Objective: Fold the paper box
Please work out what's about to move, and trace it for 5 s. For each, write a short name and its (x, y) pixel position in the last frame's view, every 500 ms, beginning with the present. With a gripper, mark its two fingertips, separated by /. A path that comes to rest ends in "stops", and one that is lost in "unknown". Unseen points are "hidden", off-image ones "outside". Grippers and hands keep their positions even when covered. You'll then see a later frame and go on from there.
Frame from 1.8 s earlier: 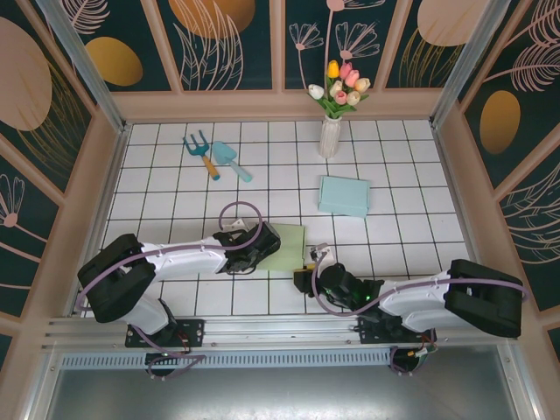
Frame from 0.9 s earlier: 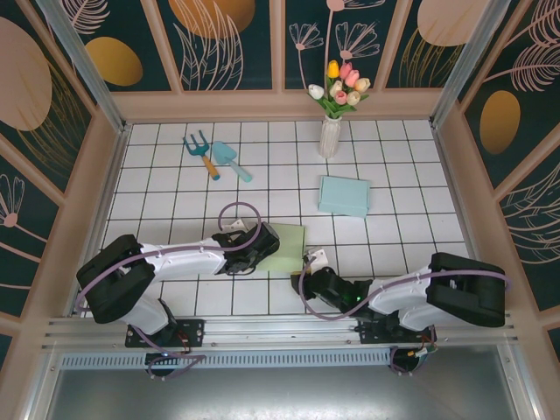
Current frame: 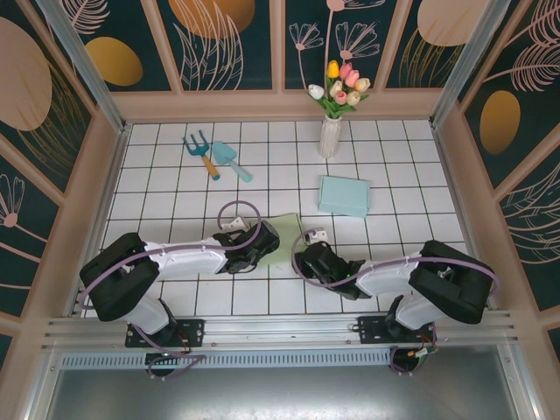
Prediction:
robot's left gripper: (250, 254)/(266, 241) (247, 250)/(263, 238) (247, 250)/(264, 238) (247, 250)/(264, 238) (247, 252)/(267, 240) (250, 221)/(278, 220) (265, 210)/(286, 214) (281, 214)/(298, 217) (264, 207)/(286, 207) (254, 212)/(276, 211) (257, 219)/(277, 217)
robot's right gripper: (296, 255)/(307, 253) (290, 249)/(304, 247) (291, 246)/(305, 245) (296, 241)/(307, 242) (302, 242)/(307, 242) (308, 243)/(308, 243) (308, 244)/(308, 244) (308, 241)/(309, 241) (313, 244)/(314, 245) (308, 261)/(309, 261) (282, 256)/(283, 256)

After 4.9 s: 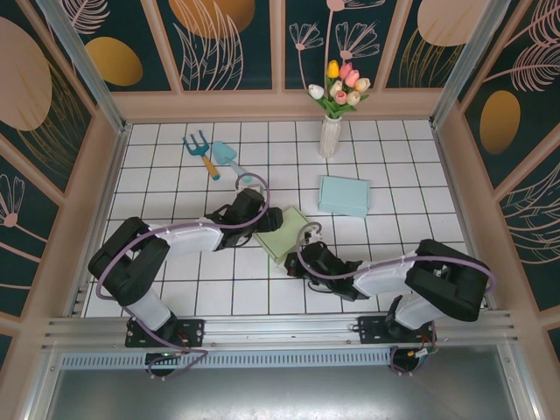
green paper box: (285, 234) (279, 233) (277, 233) (277, 233) (277, 233) (277, 221) stops
robot's left gripper: (257, 217)/(277, 215) (254, 220)/(273, 217) (230, 205)/(254, 199) (233, 233)/(250, 225) (248, 234)/(265, 225) (251, 205)/(268, 196) (230, 178)/(255, 168) (161, 214)/(196, 210) (149, 209)/(182, 202) (148, 203)/(181, 195) (146, 202)/(180, 195)
robot's right gripper: (287, 259)/(288, 259) (274, 253)/(275, 253) (280, 250)/(291, 252) (305, 225)/(327, 224) (291, 227)/(310, 224) (288, 212)/(306, 211) (300, 191)/(323, 189) (359, 189)/(393, 193) (402, 208)/(432, 222) (396, 201)/(426, 212) (382, 198)/(413, 203)

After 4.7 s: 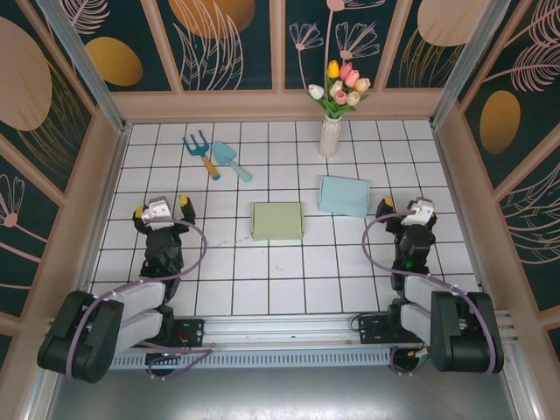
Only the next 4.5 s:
robot's left gripper: (146, 205)/(180, 196) (148, 202)/(182, 196) (141, 202)/(173, 193) (140, 194)/(171, 186) (147, 192)/(178, 187) stops
robot's right gripper: (390, 198)/(421, 206) (379, 196)/(409, 199) (373, 195)/(403, 195) (377, 185)/(407, 188) stops

